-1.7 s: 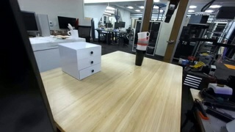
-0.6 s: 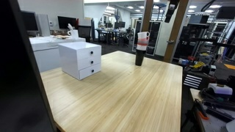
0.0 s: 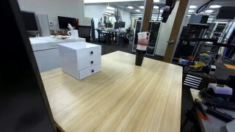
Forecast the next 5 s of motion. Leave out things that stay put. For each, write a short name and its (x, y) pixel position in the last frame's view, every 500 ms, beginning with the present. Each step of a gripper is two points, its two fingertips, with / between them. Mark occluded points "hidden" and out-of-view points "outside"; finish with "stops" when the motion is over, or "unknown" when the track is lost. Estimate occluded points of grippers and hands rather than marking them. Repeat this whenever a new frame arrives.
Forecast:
gripper: (164, 22)/(163, 18) (153, 21)/(149, 18) (144, 19)/(138, 18) (135, 21)/(130, 20) (135, 24)/(129, 24) (137, 30)/(131, 30) (140, 34)/(134, 34) (141, 32)/(135, 33) (144, 33)/(138, 34) (145, 34)/(139, 36) (145, 36)/(142, 37)

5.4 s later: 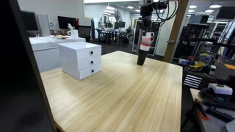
white mug: (147, 37) (146, 37) (146, 35) (145, 34) (145, 32) (143, 29) (140, 29) (134, 35) (140, 48) (146, 58) (149, 65)
gripper: (145, 36)/(144, 36) (145, 35)/(144, 35) (143, 32)/(142, 33) (143, 34)/(143, 34) (142, 31)/(142, 32) (141, 27)/(141, 27) (138, 26)/(137, 26) (131, 33)/(131, 33) (138, 46)/(138, 46) (144, 56)/(144, 56) (148, 64)/(147, 64)

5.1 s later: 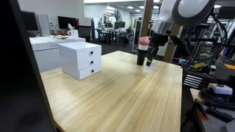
white mug: (149, 66) (151, 69) (152, 70) stops
gripper: (148, 65)/(148, 66) (151, 68)/(151, 69) (150, 60)/(148, 63) (147, 23)/(142, 25) (150, 28)/(146, 30) (145, 35)/(140, 36) (142, 37)/(137, 38) (144, 35)/(139, 36) (145, 37)/(140, 38) (146, 38)/(141, 39) (146, 40)/(144, 40)

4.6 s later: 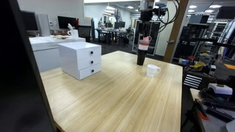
pink mug: (145, 41) (147, 41) (147, 41) (147, 39) (144, 32) (139, 23) (134, 20) (134, 33) (135, 46) (137, 57) (139, 61)
gripper: (146, 39)/(142, 40) (145, 40)/(144, 40) (145, 39)/(145, 40) (144, 37)/(144, 37) (142, 29)/(141, 29) (137, 19)/(137, 19) (133, 15)/(133, 15) (133, 29)/(132, 29) (133, 45)/(133, 45) (137, 56)/(136, 56) (140, 61)/(140, 62)

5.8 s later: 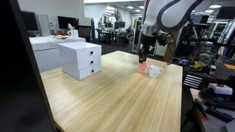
gripper: (142, 61)/(141, 63) (137, 25)/(133, 27) (146, 23)/(139, 26) (149, 33)/(142, 36) (151, 37)/(144, 39) (150, 40)/(145, 41) (147, 41)/(146, 42) (146, 42)/(146, 43) (144, 37)/(144, 37) (146, 36)/(144, 37) (151, 35)/(145, 37)

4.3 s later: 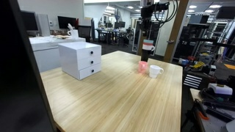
gripper: (145, 36)/(145, 36) (149, 35)/(144, 37) (153, 36)/(146, 38) (152, 40)/(148, 41) (151, 41)/(150, 41) (151, 42)/(150, 42) (149, 41)/(147, 42) (152, 41)/(145, 42) (151, 42)/(146, 43) (149, 43)/(148, 43) (148, 43)/(147, 43)

